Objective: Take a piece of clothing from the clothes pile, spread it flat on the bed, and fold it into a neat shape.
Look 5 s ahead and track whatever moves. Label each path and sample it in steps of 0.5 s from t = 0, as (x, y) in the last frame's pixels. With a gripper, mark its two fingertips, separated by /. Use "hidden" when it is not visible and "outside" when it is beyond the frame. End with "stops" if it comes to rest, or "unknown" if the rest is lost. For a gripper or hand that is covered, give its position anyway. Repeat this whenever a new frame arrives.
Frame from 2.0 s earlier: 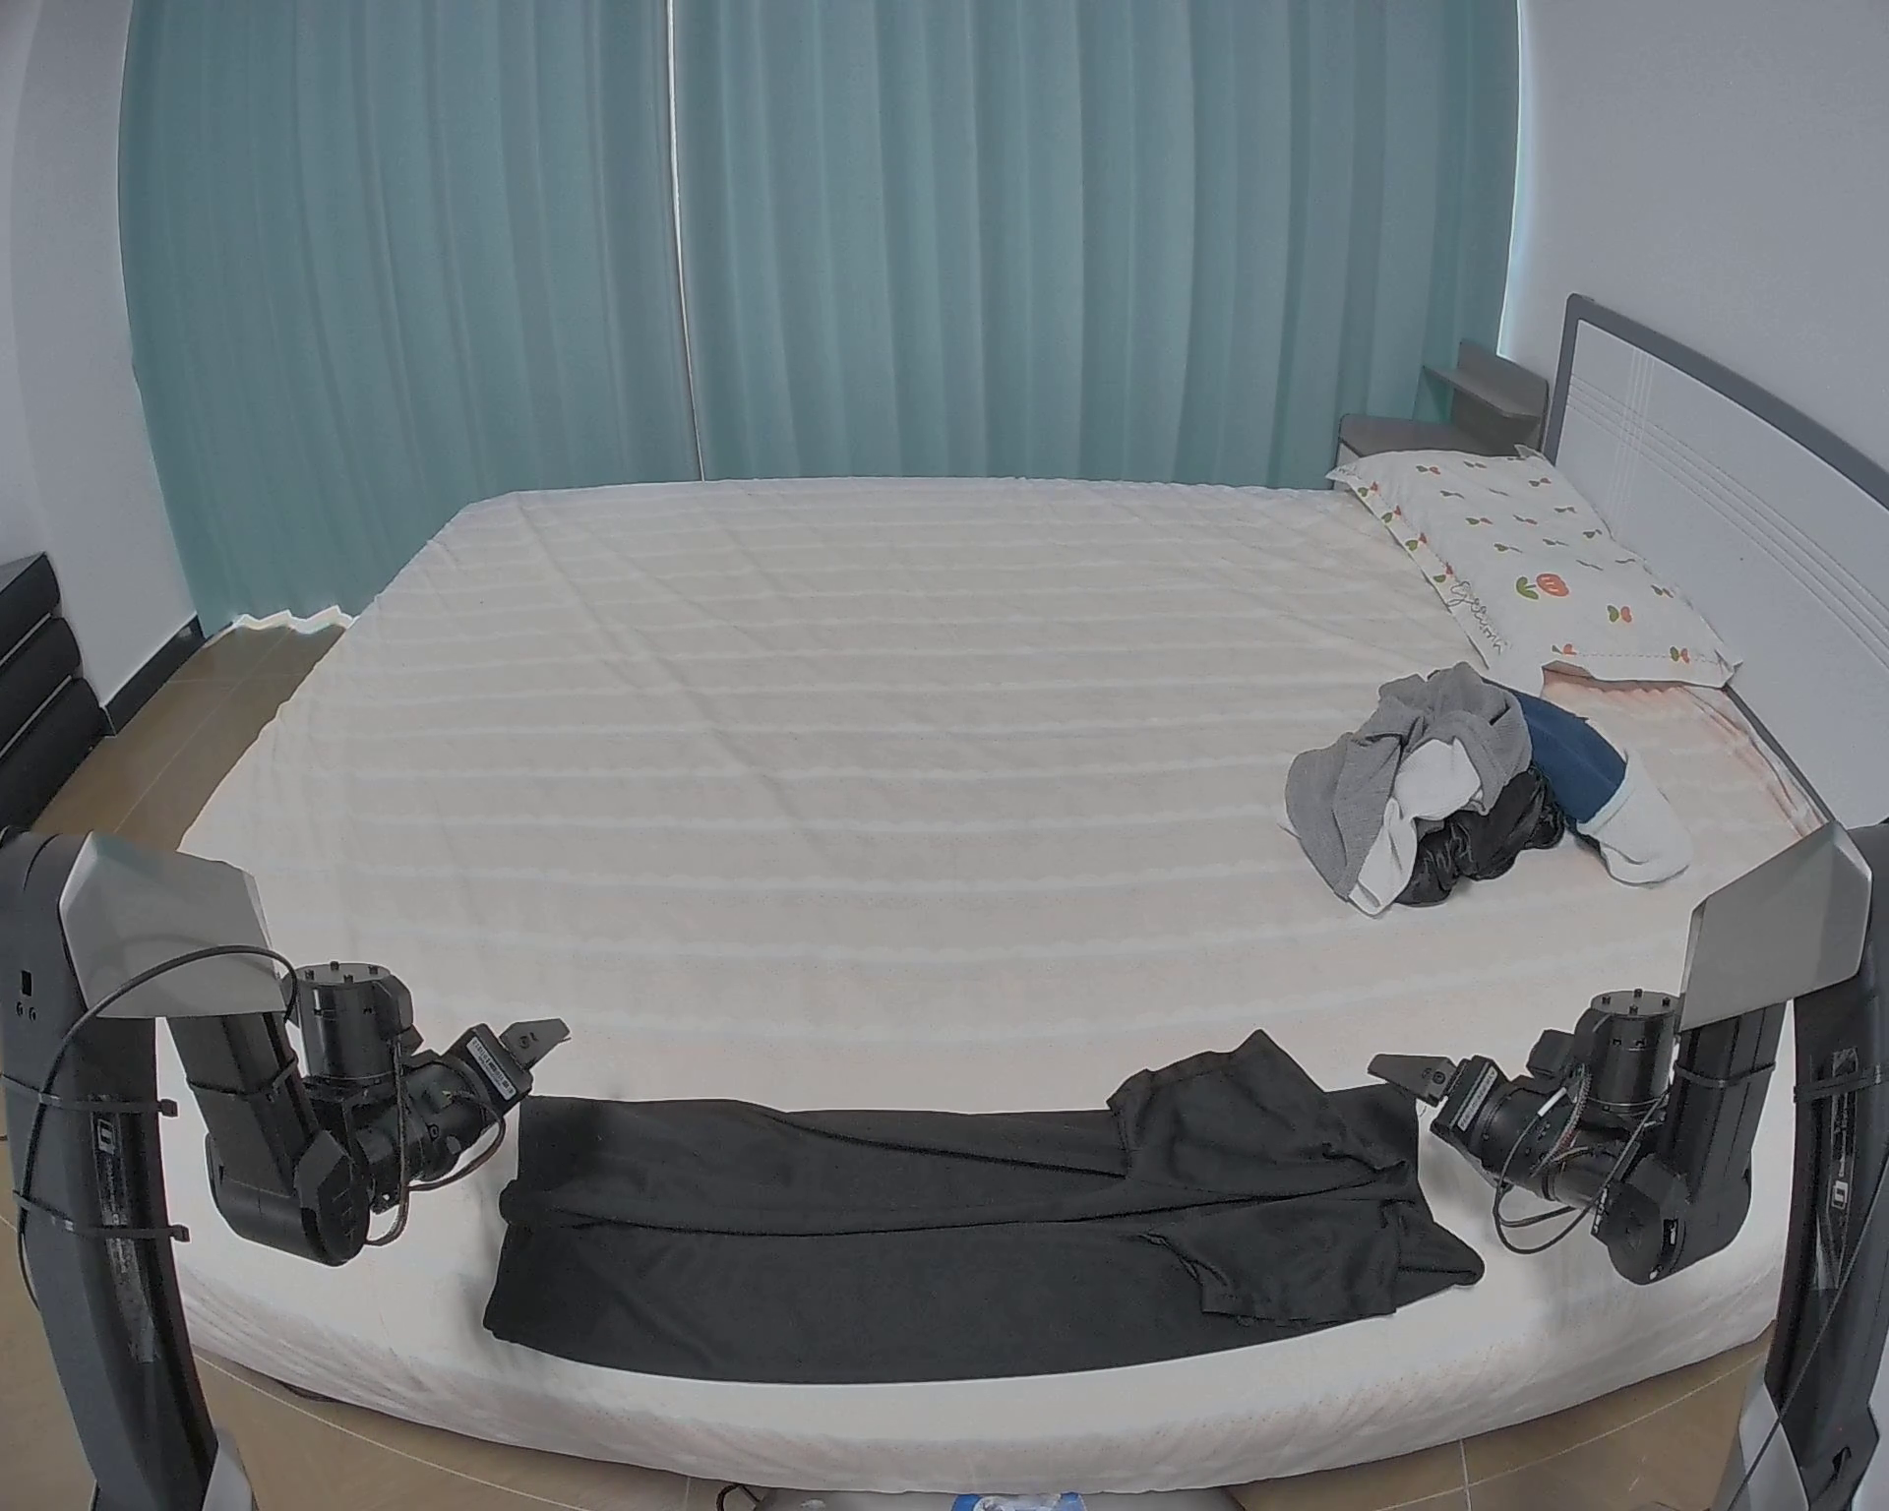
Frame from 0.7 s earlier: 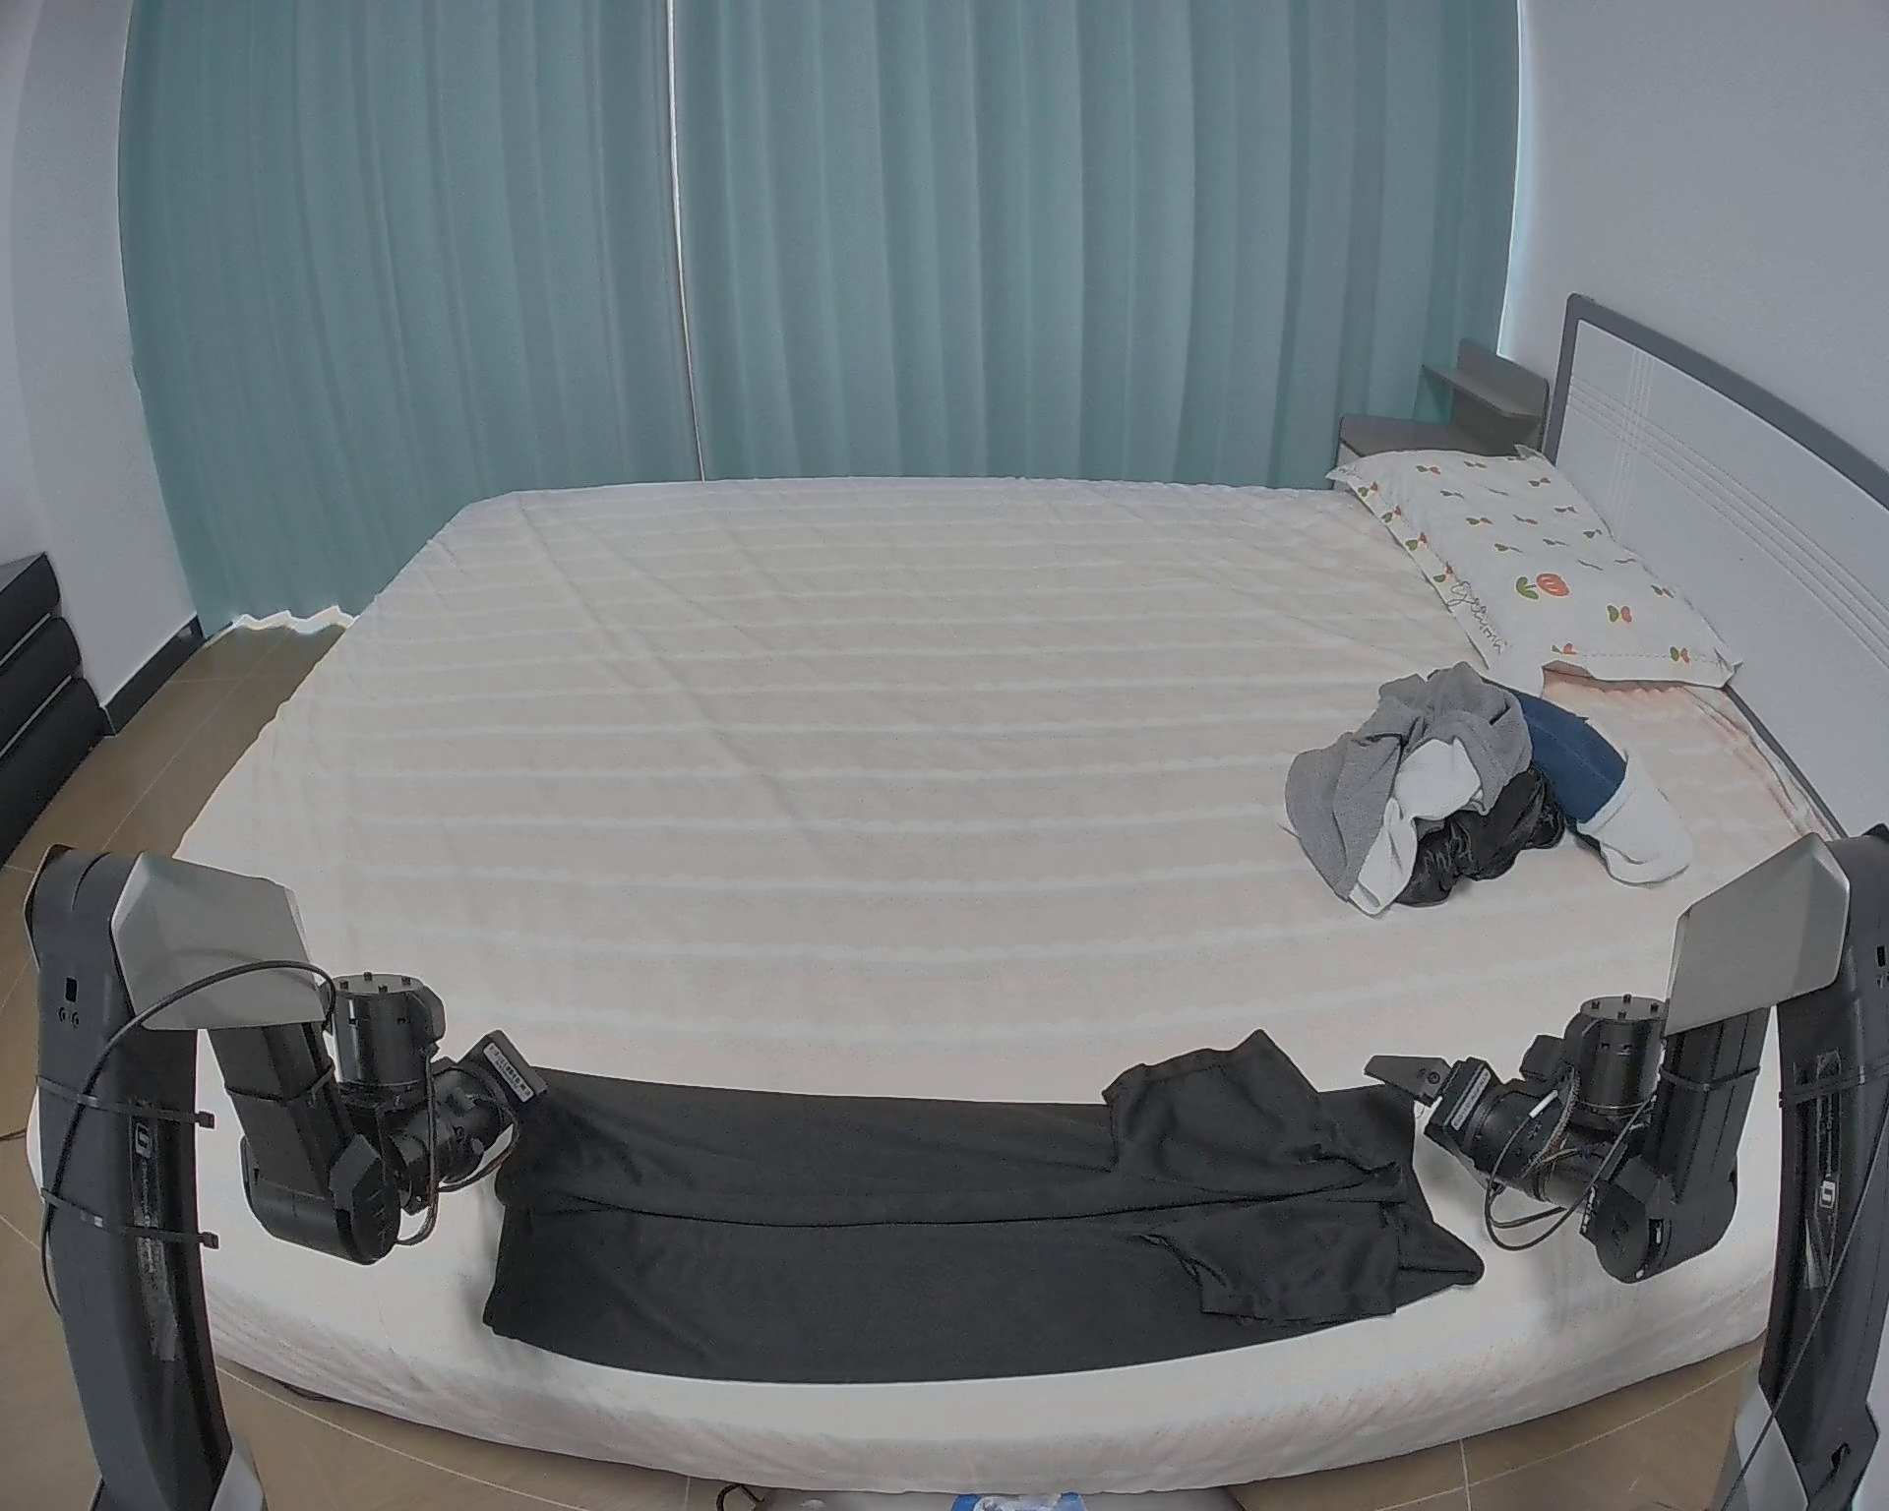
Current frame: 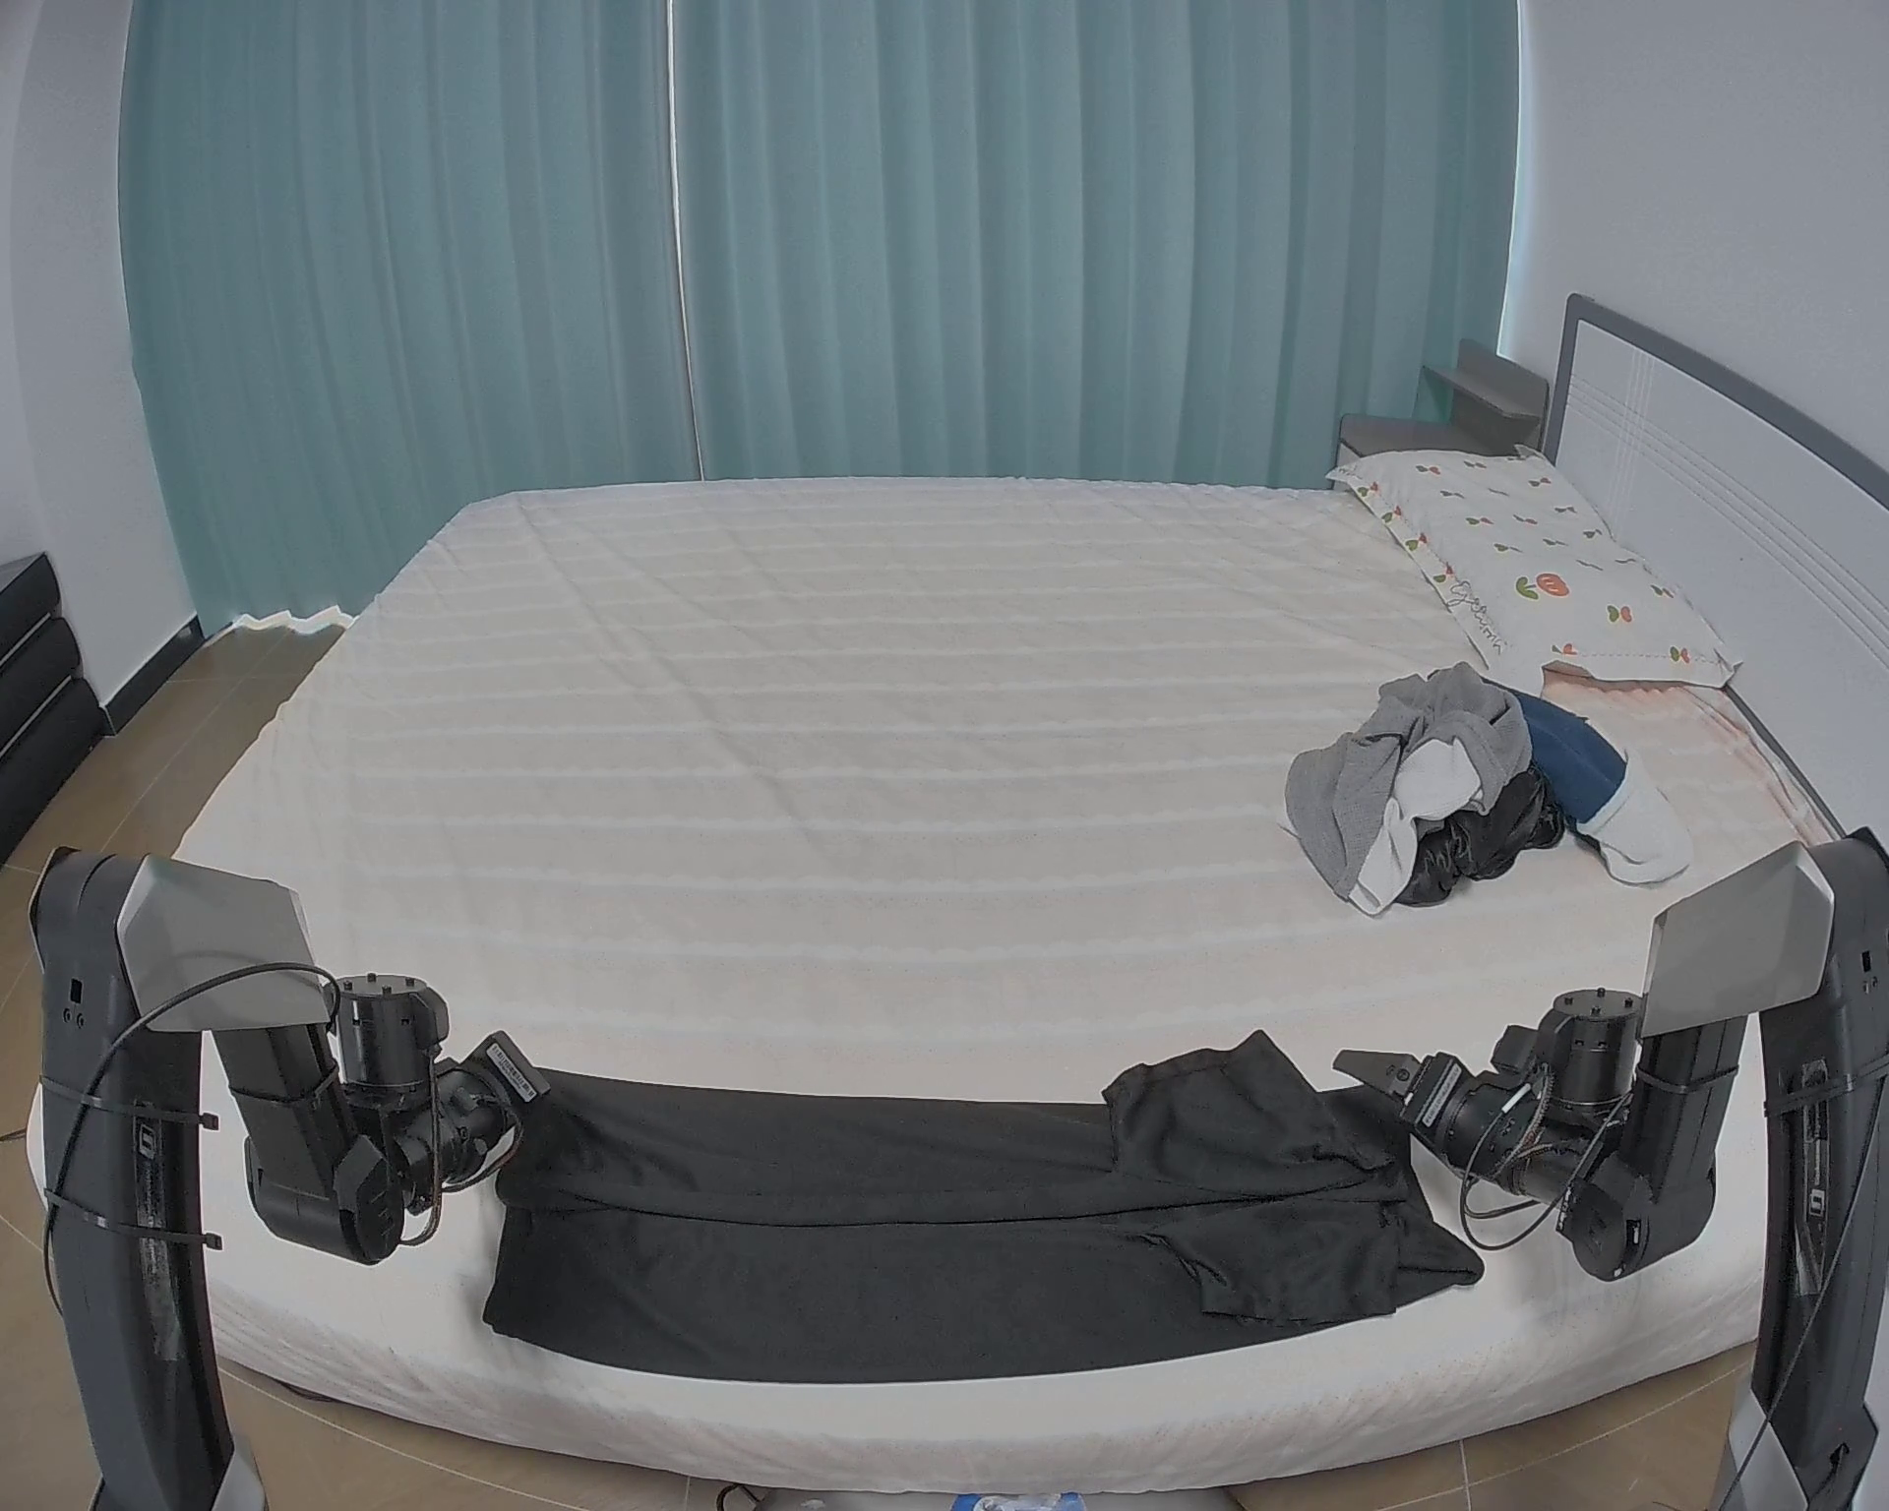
robot's left gripper: (525, 1072)/(529, 1068) (525, 1072)/(529, 1068) (524, 1070)/(528, 1066) (518, 1052)/(521, 1048) (518, 1053)/(522, 1049) (517, 1053)/(521, 1049) (515, 1046)/(519, 1041) (484, 1082)/(551, 1007) (483, 1097)/(549, 1018) stops
robot's right gripper: (1347, 1049)/(1406, 1106) (1337, 1077)/(1399, 1121) (1379, 1091)/(1382, 1093) (1383, 1074)/(1387, 1077) (1383, 1078)/(1386, 1081) (1382, 1080)/(1386, 1083) (1386, 1076)/(1389, 1079) (1365, 1054)/(1415, 1090) (1334, 1014)/(1402, 1057) (1282, 1098)/(1360, 1112) (1337, 1137)/(1343, 1138)

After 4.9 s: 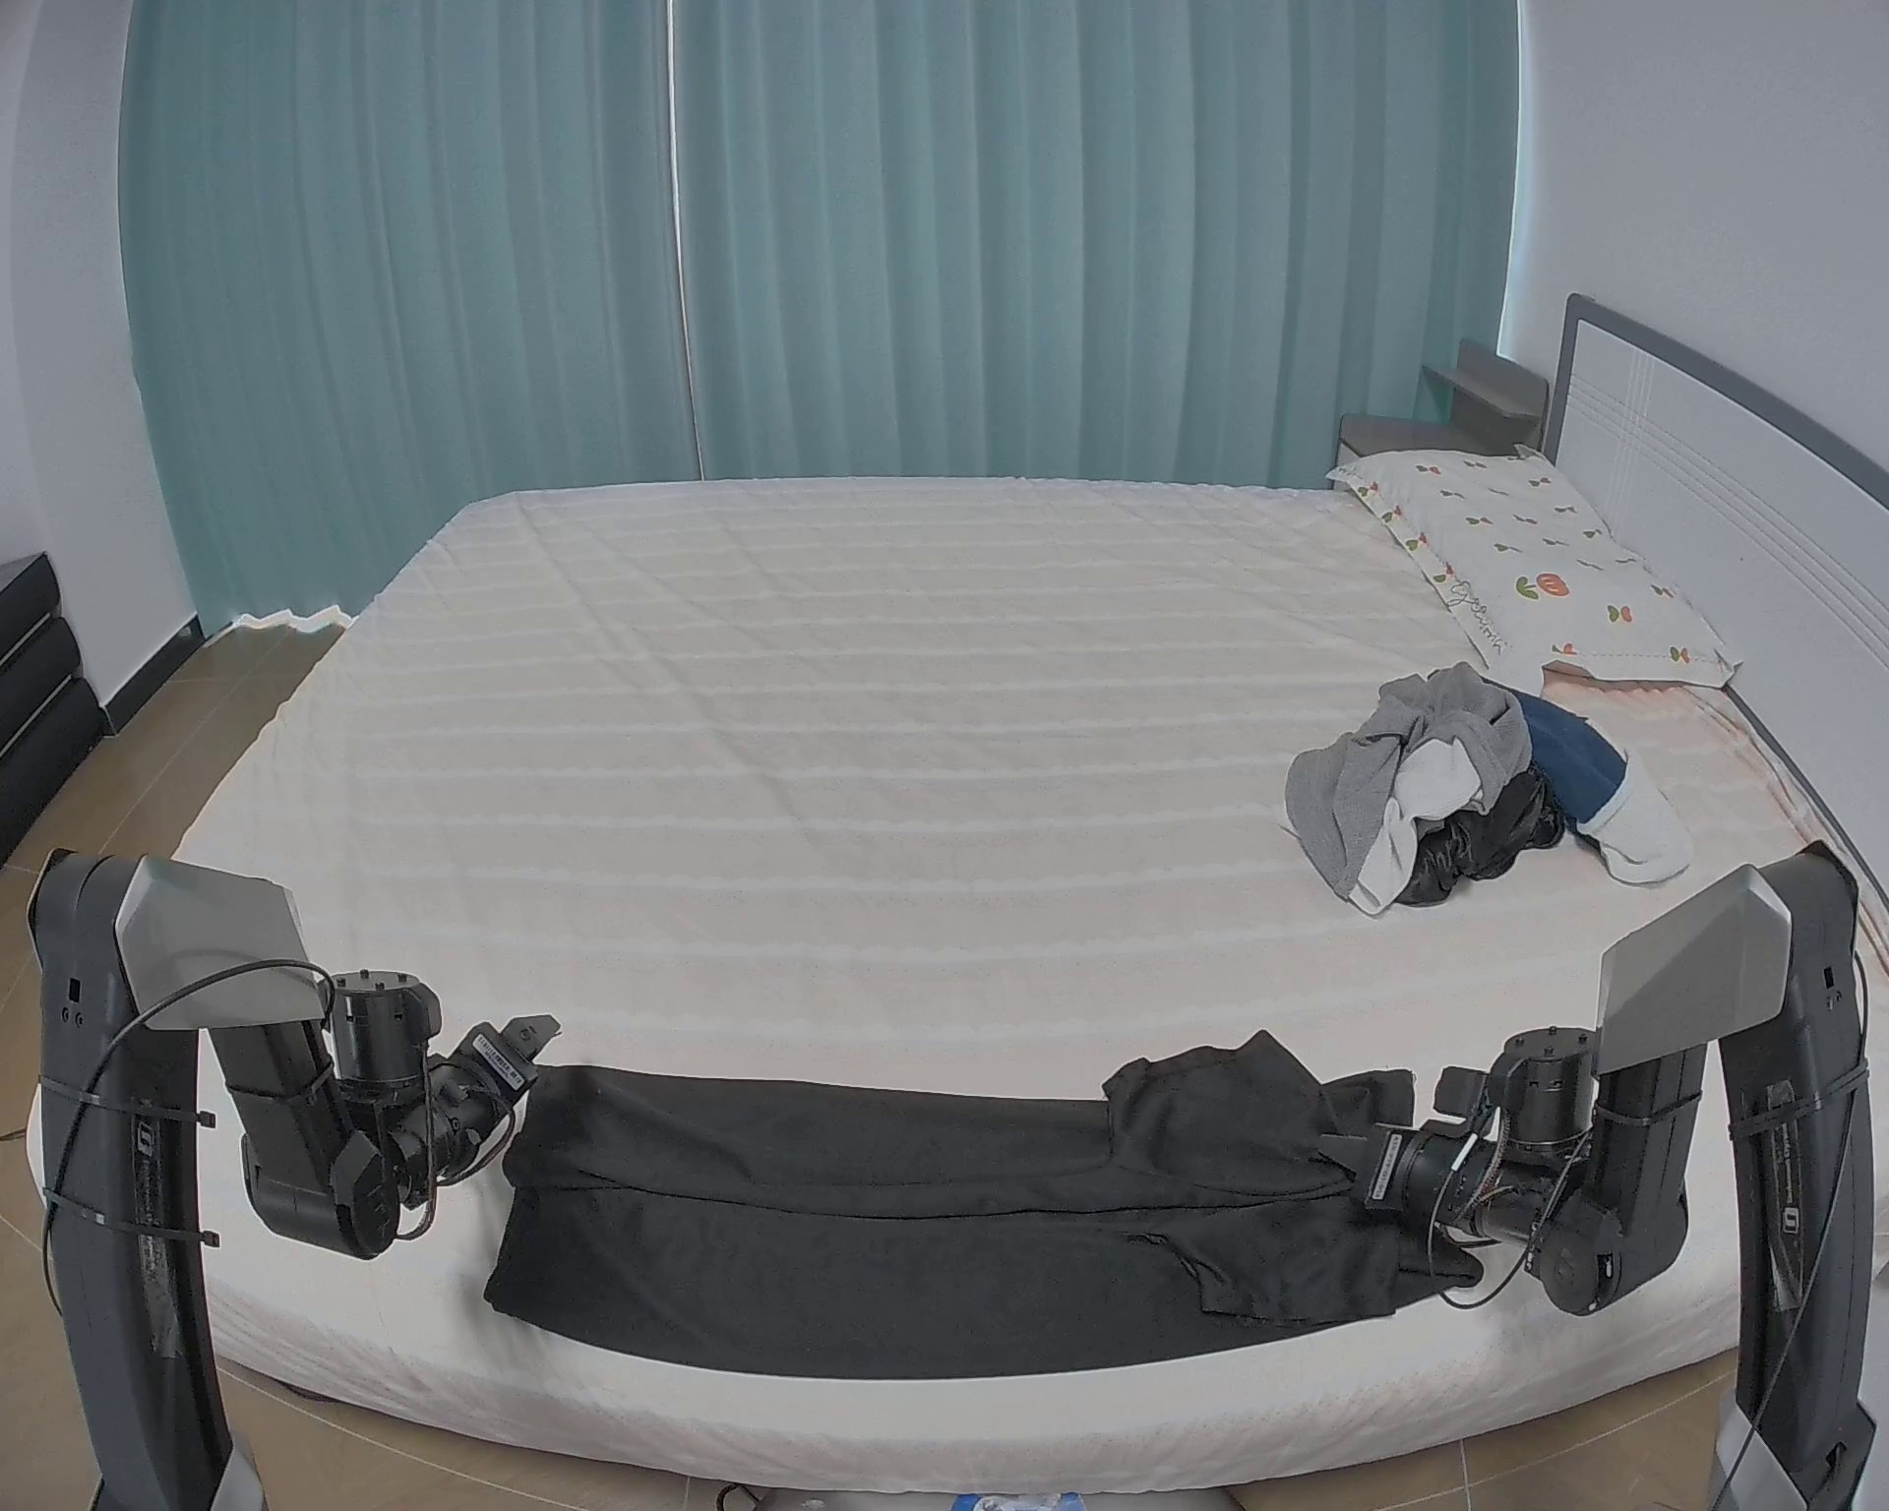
robot's left gripper: (484, 1102)/(551, 1024) (484, 1102)/(551, 1024) (484, 1102)/(551, 1024) (484, 1103)/(552, 1025) (484, 1108)/(552, 1030) (469, 1113)/(534, 1032) (473, 1148)/(545, 1067) (489, 1188)/(579, 1122) (540, 1144)/(548, 1139) (528, 1100)/(533, 1095) (528, 1086)/(532, 1081)
robot's right gripper: (1329, 1131)/(1334, 1132) (1350, 1160)/(1359, 1161) (1315, 1099)/(1385, 1118) (1322, 1120)/(1327, 1121) (1350, 1133)/(1354, 1134) (1361, 1144)/(1382, 1152) (1371, 1098)/(1440, 1131) (1347, 1119)/(1426, 1152) (1311, 1163)/(1406, 1190) (1288, 1184)/(1388, 1233) (1280, 1168)/(1386, 1219)

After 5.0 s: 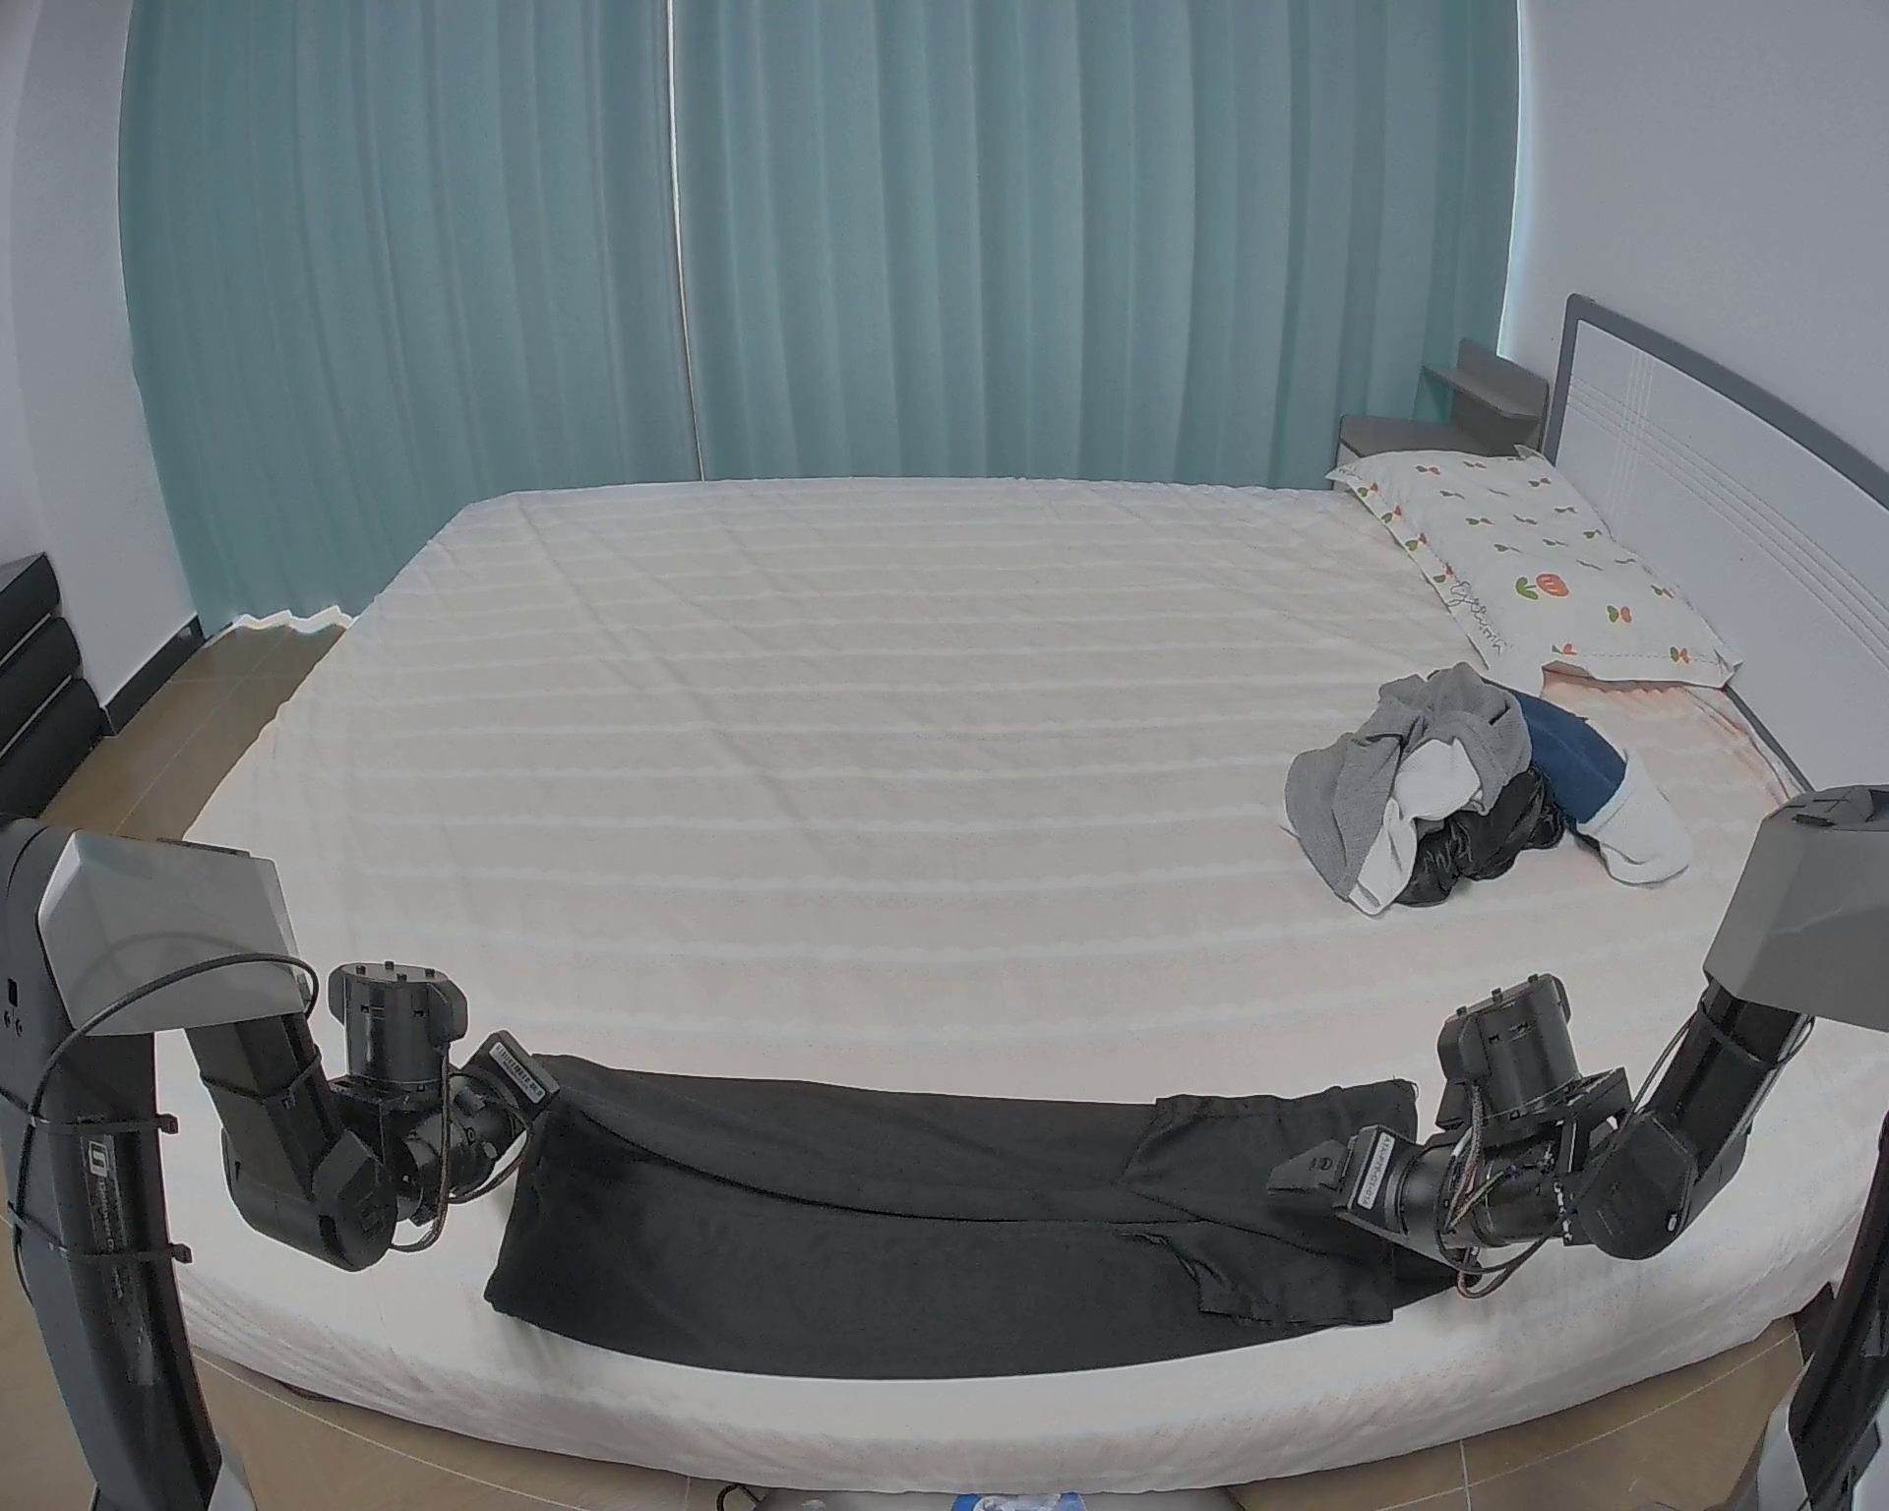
black shirt: (968, 1222) (968, 1222) (968, 1222) (968, 1222) (965, 1199) (961, 1171) (961, 1165) (965, 1193) (968, 1210) stops
robot's left gripper: (528, 1086)/(532, 1081) (528, 1086)/(533, 1081) (528, 1085)/(533, 1080) (529, 1084)/(534, 1079) (529, 1078)/(534, 1073) (519, 1010)/(523, 1004) (507, 998)/(512, 993) (524, 1124)/(530, 1121) (532, 1159)/(540, 1155) (462, 1149)/(556, 1092) (497, 1110)/(580, 1044)
robot's right gripper: (1280, 1168)/(1386, 1219) (1265, 1204)/(1375, 1249) (1256, 1230)/(1373, 1267) (1261, 1194)/(1367, 1241) (1318, 1187)/(1324, 1190) (1337, 981)/(1342, 986) (1358, 1008)/(1363, 1012) (1351, 1136)/(1357, 1138) (1344, 1173)/(1352, 1175) (1333, 1084)/(1424, 1122) (1341, 1064)/(1422, 1112)

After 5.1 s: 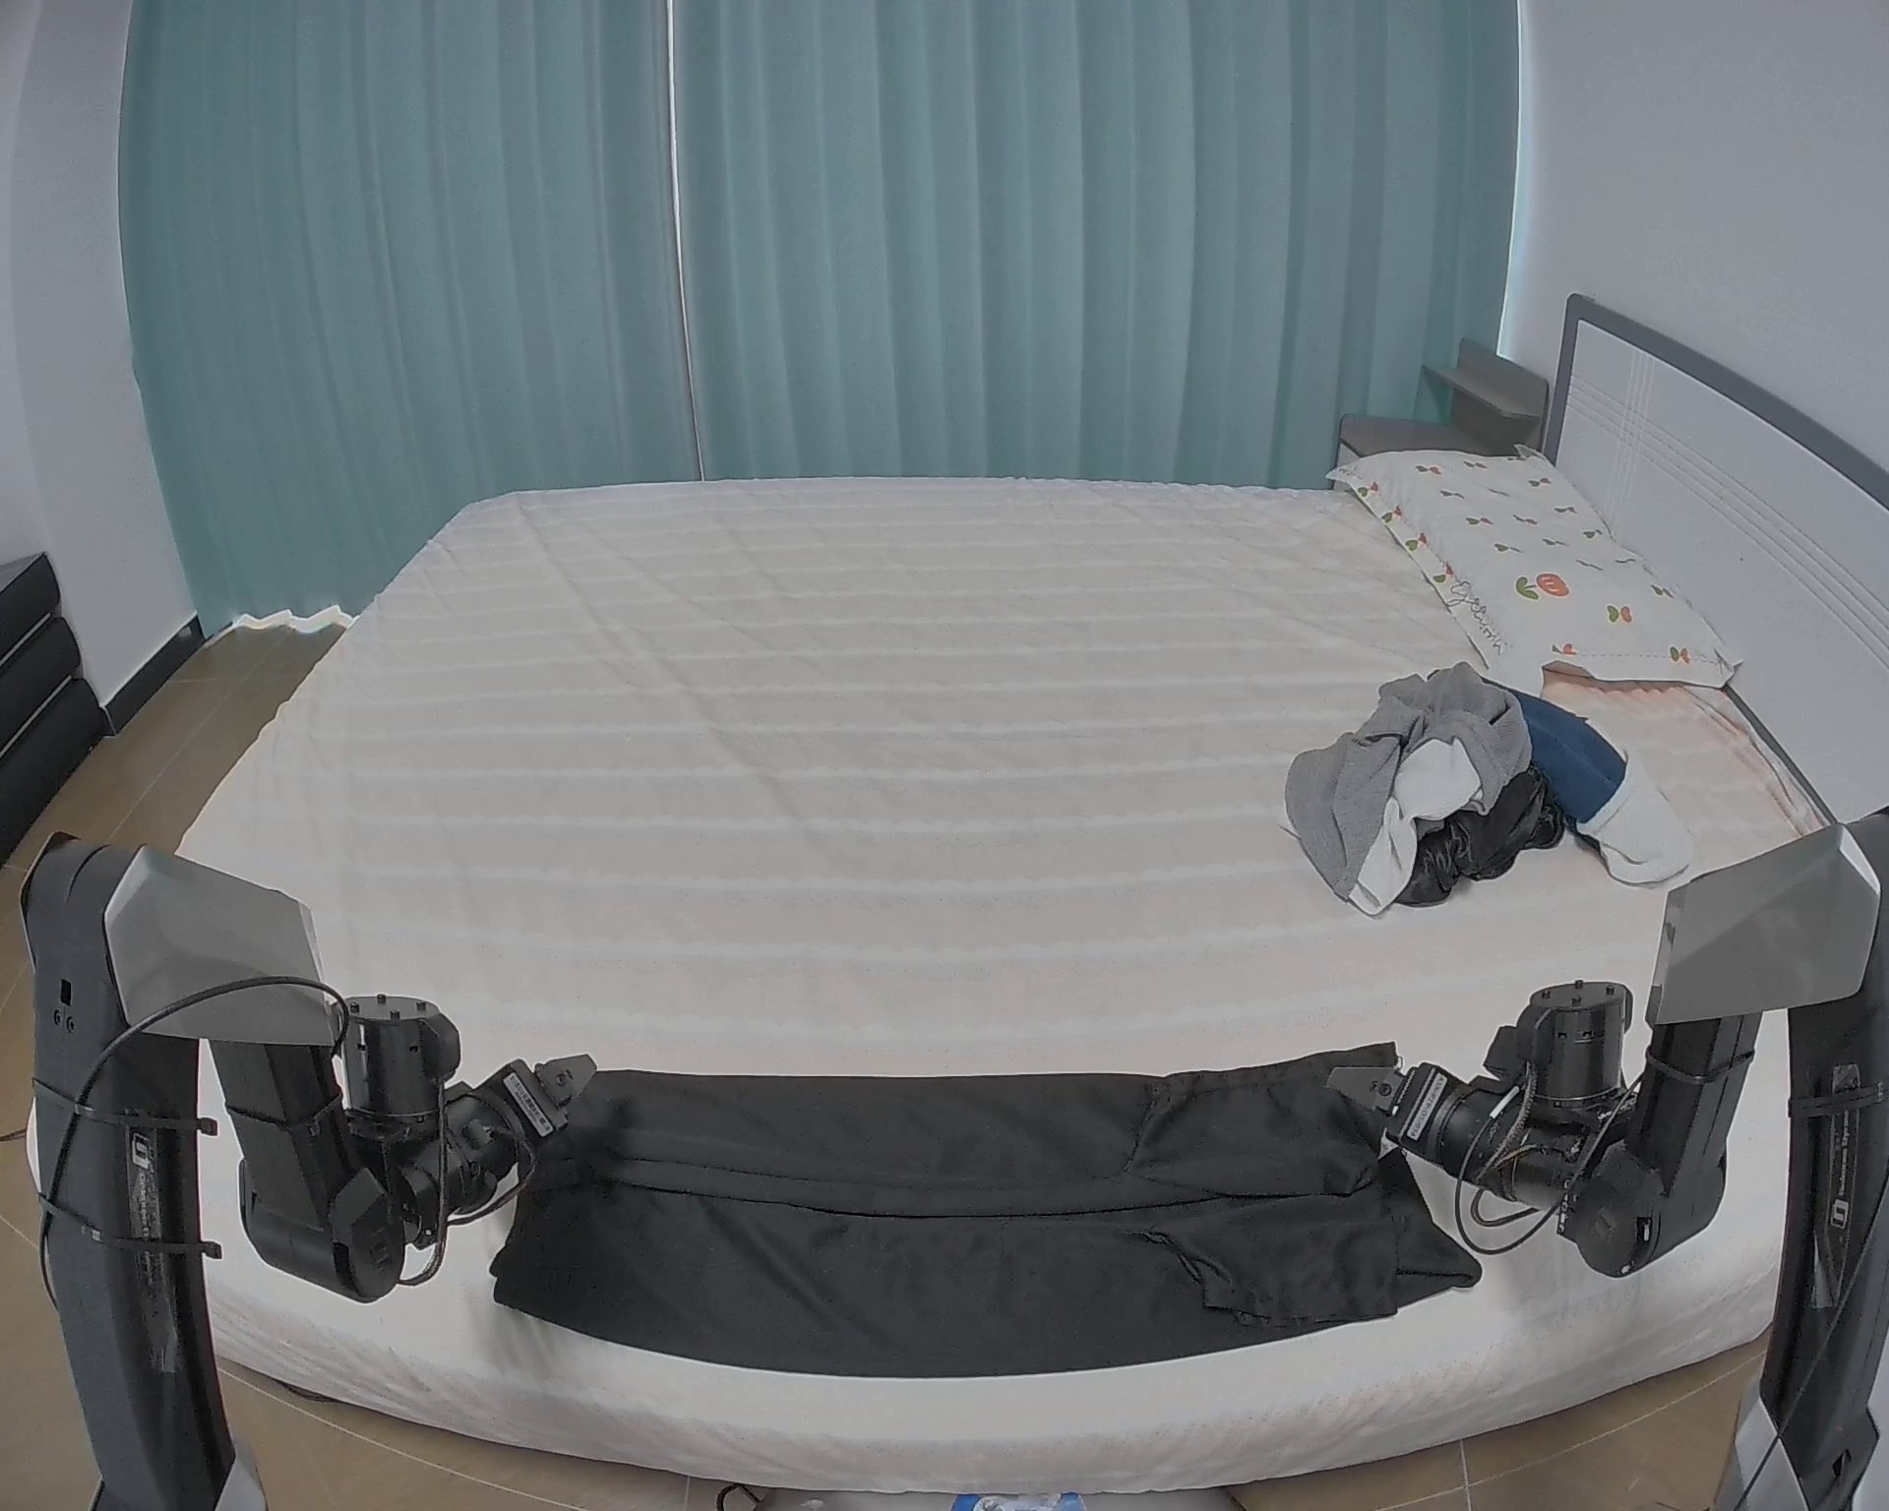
robot's left gripper: (498, 1123)/(585, 1060) (534, 1167)/(545, 1162) (520, 1191)/(526, 1189) (484, 1187)/(549, 1160) (477, 1117)/(553, 1047) (510, 1094)/(574, 1049) (539, 1075)/(543, 1071) (509, 1108)/(578, 1045) stops
robot's right gripper: (1340, 1068)/(1421, 1117) (1338, 1083)/(1419, 1131) (1339, 1090)/(1420, 1138) (1338, 1094)/(1420, 1141) (1355, 1076)/(1429, 1131) (1355, 1069)/(1424, 1131) (1355, 1072)/(1422, 1133) (1354, 1043)/(1420, 1109) (1296, 1092)/(1380, 1127) (1357, 1138)/(1362, 1139) (1338, 1130)/(1392, 1149)

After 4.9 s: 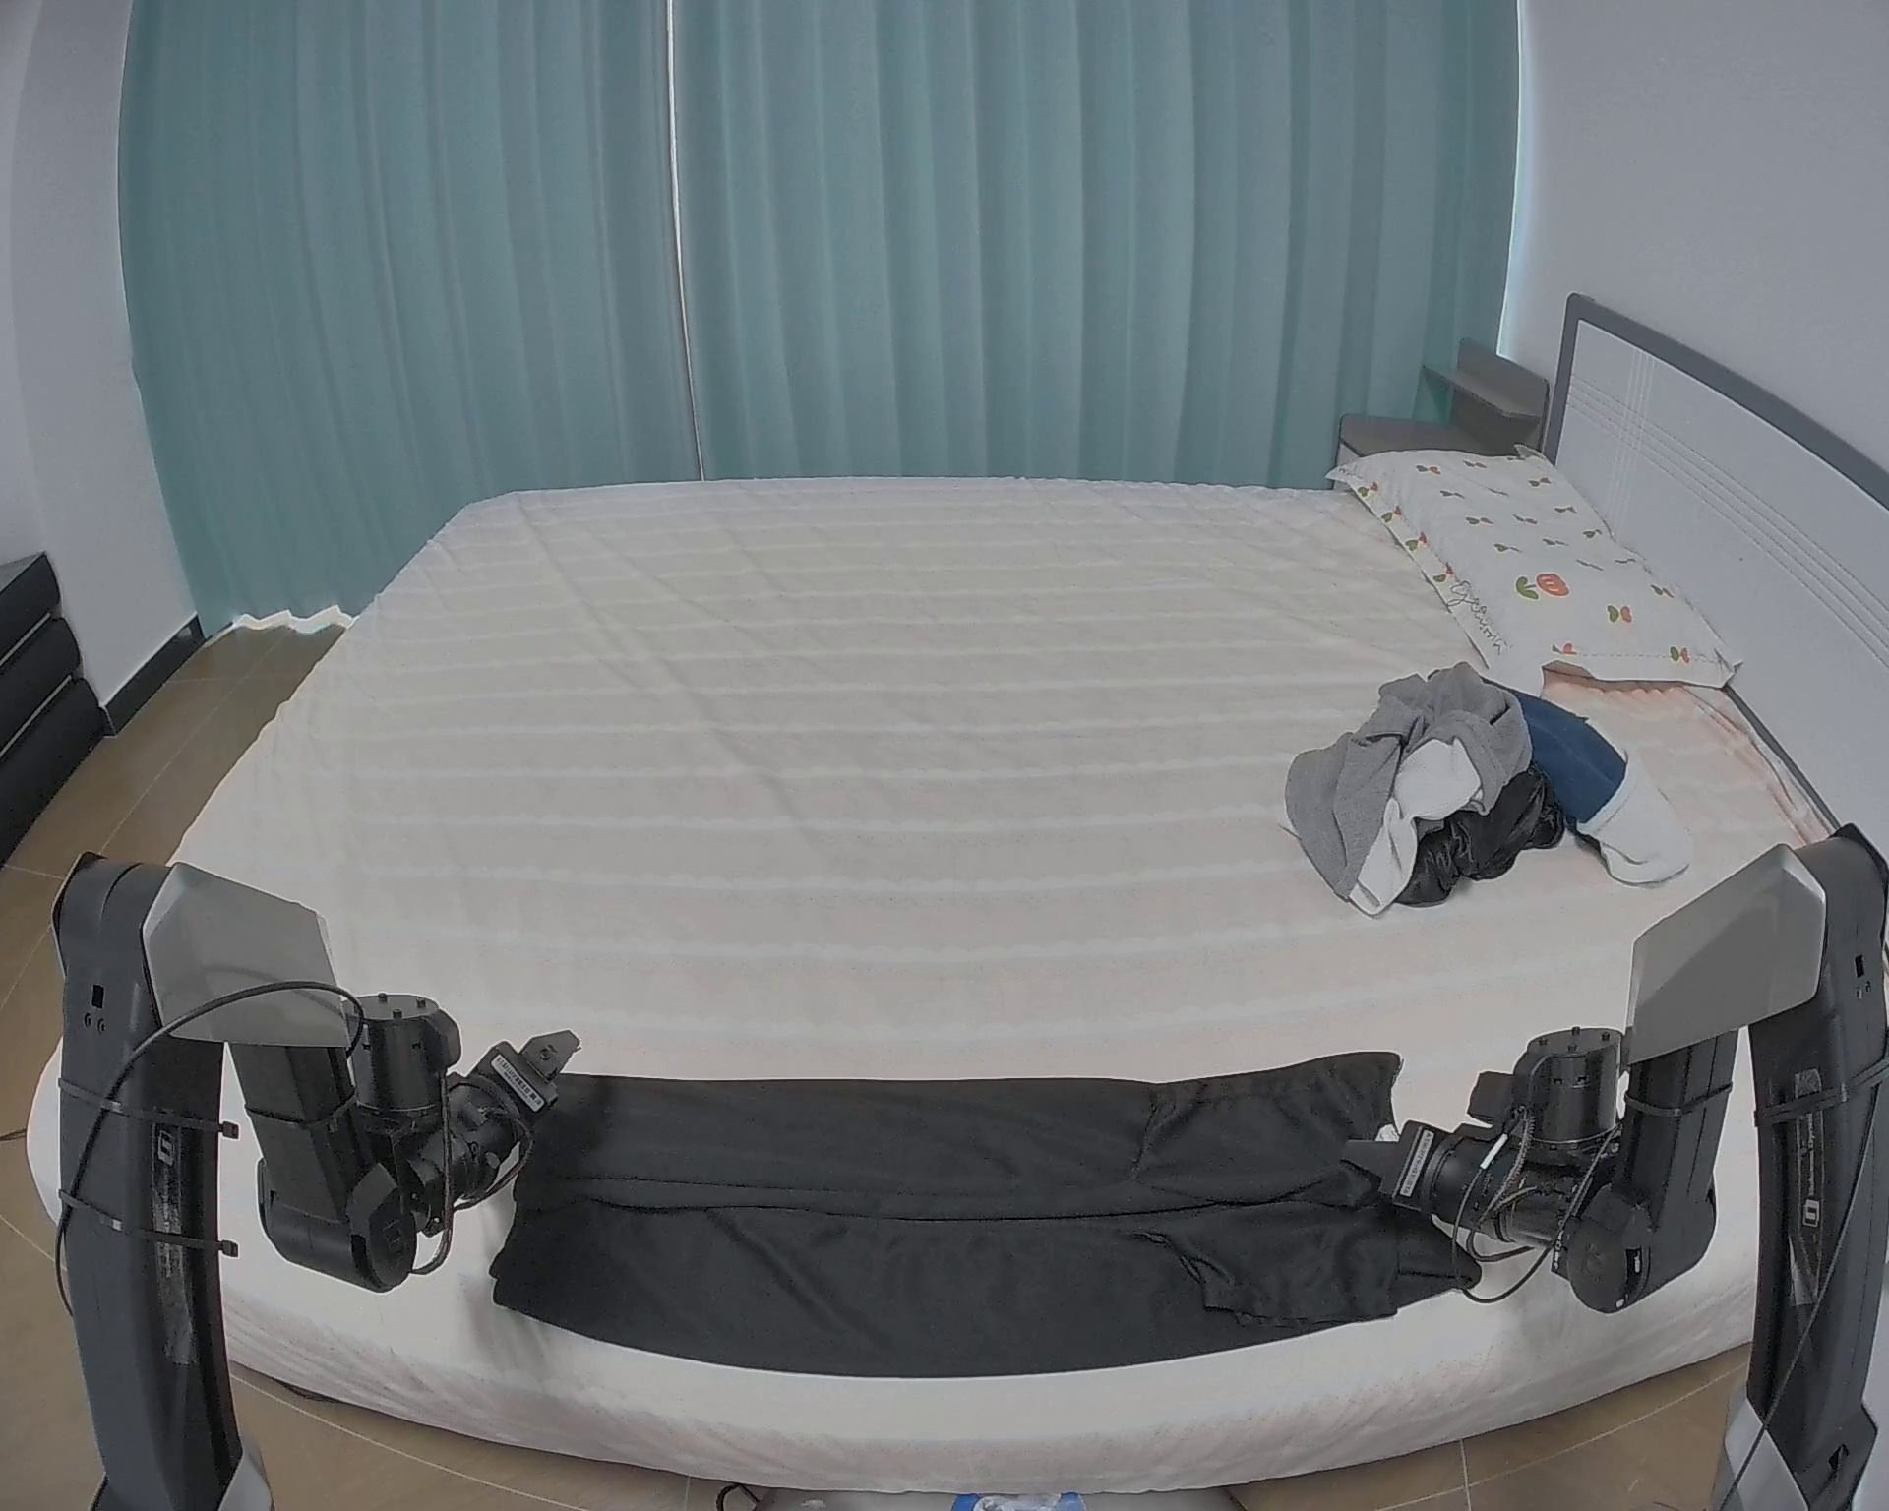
black shirt: (965, 1213) (968, 1196) (970, 1179) (971, 1170) (971, 1167) (968, 1166) (950, 1163) (921, 1163) (916, 1150) (912, 1138) (877, 1130)
robot's left gripper: (500, 1115)/(570, 1039) (490, 1130)/(560, 1052) (490, 1118)/(563, 1042) (522, 1127)/(618, 1079) (530, 1152)/(634, 1116) (570, 1141)/(582, 1137) (524, 1112)/(533, 1109) (489, 1095)/(497, 1090) (493, 1079)/(500, 1074) (524, 1050)/(530, 1044) (558, 1028)/(565, 1022)
robot's right gripper: (1354, 1139)/(1377, 1147) (1368, 1056)/(1424, 1121) (1380, 1026)/(1429, 1098) (1377, 1029)/(1426, 1100) stops

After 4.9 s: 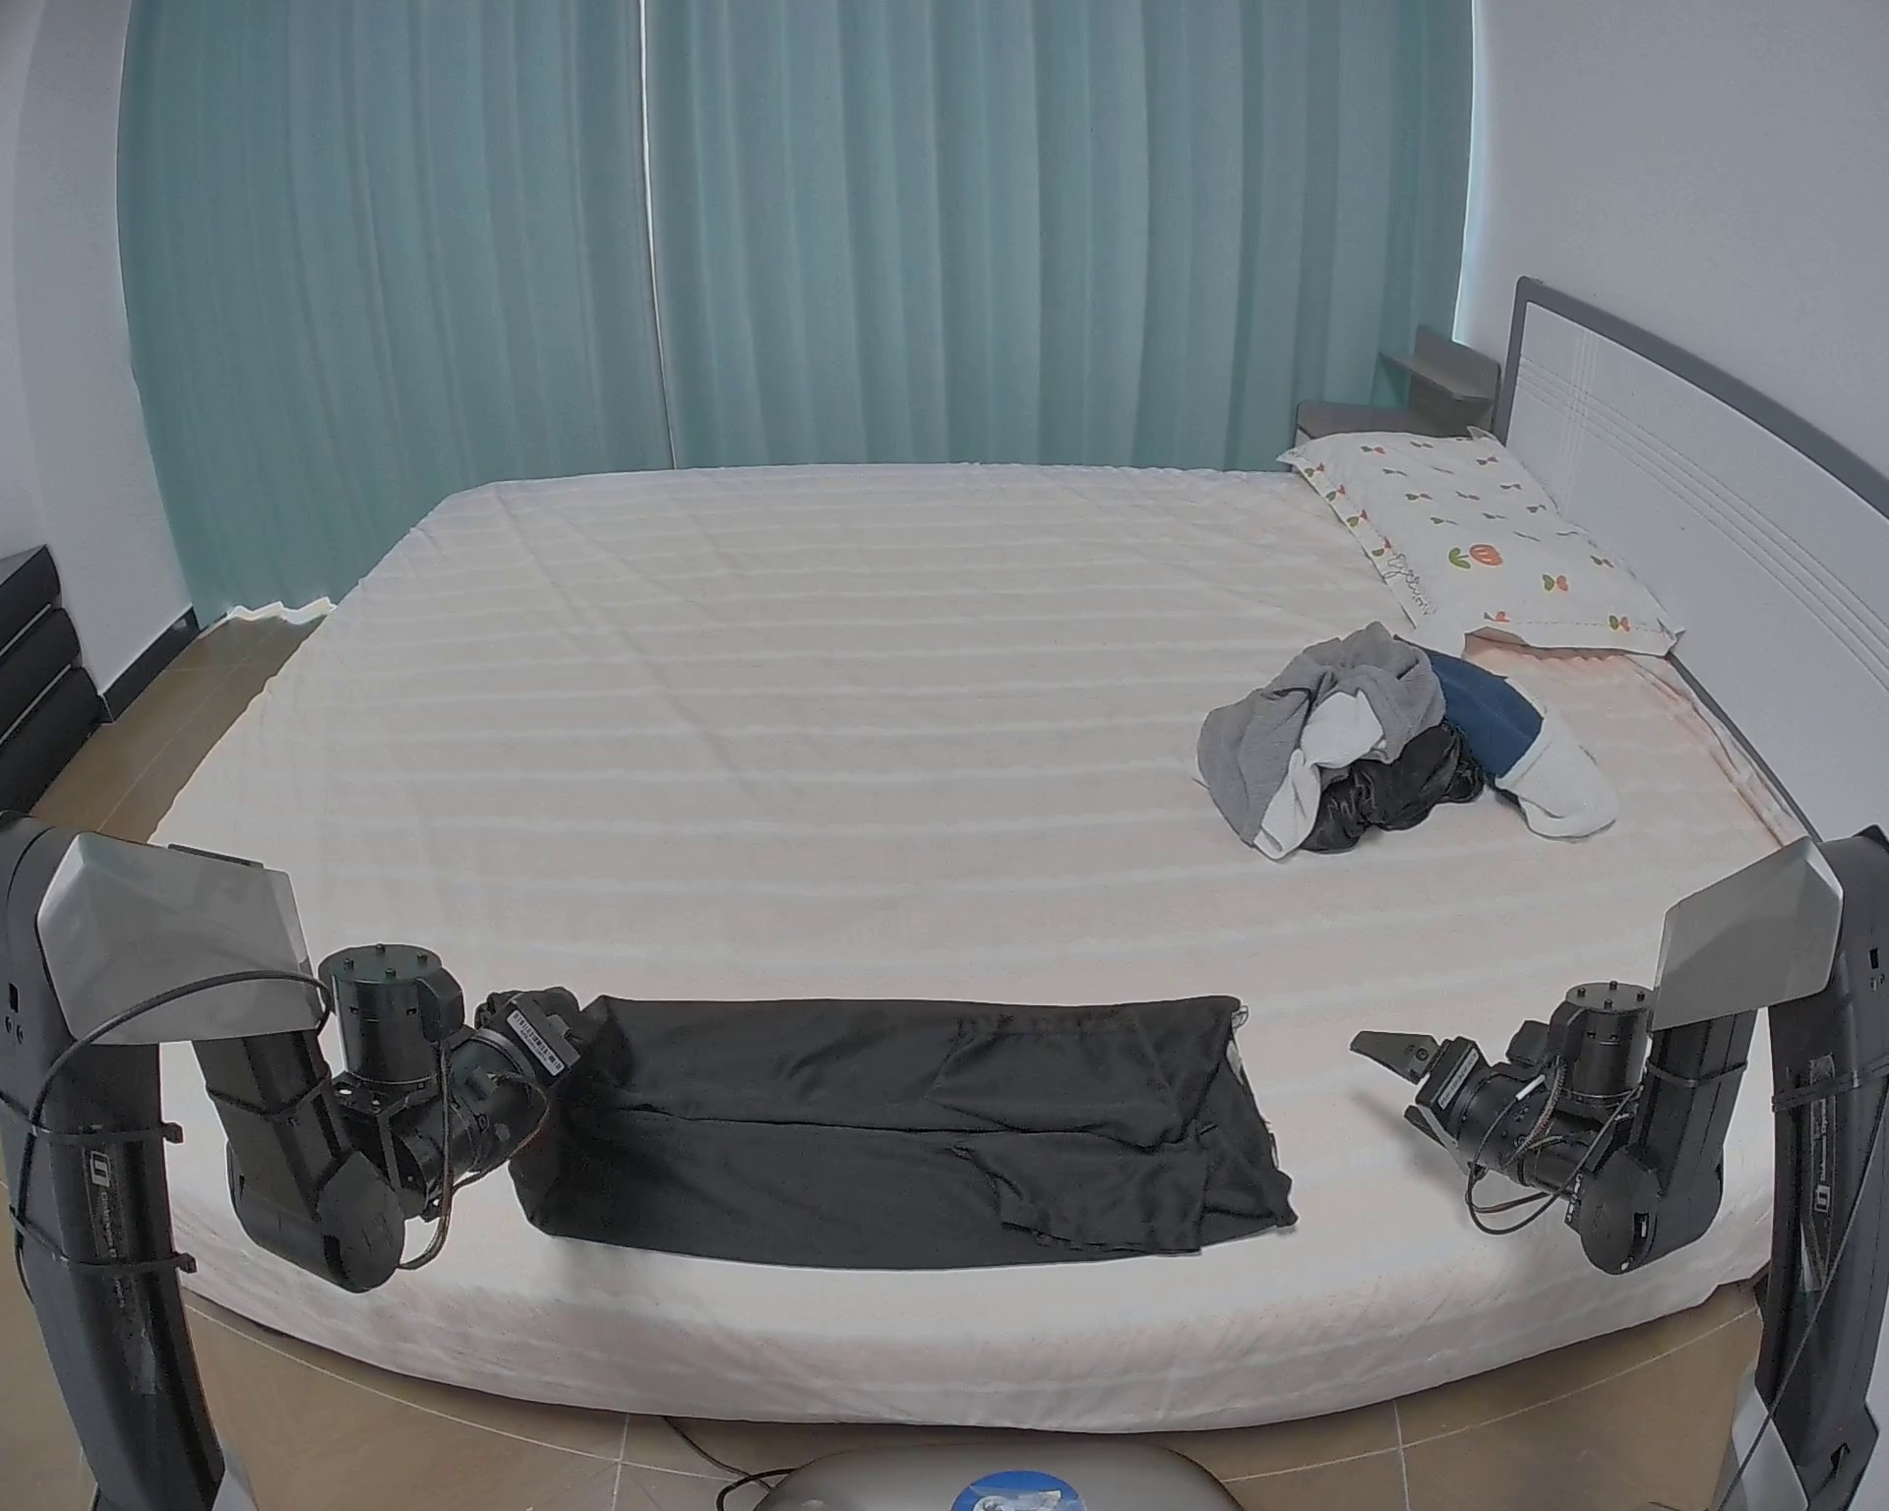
black shirt: (894, 1130) (806, 1130) (703, 1127) (645, 1131) (611, 1136) (613, 1138) (644, 1138) (713, 1144) (781, 1149) (894, 1154) (1021, 1157)
robot's left gripper: (552, 1030)/(559, 1024) (588, 1023)/(596, 1017) (614, 1030)/(622, 1024) (669, 1046)/(678, 1041) (706, 1080)/(752, 1052) (660, 1088)/(767, 1015) (542, 1120)/(617, 1021) (474, 1128)/(529, 1021) stops
robot's right gripper: (1365, 1032)/(1415, 1102) (1364, 1035)/(1416, 1105) (1364, 1041)/(1415, 1110) (1364, 1042)/(1416, 1110) (1363, 1043)/(1416, 1111) (1362, 1048)/(1416, 1114) (1362, 1051)/(1417, 1116) (1361, 1052)/(1417, 1117) (1340, 1041)/(1398, 1105) (1281, 1068)/(1349, 1125) (1210, 1126)/(1304, 1153)

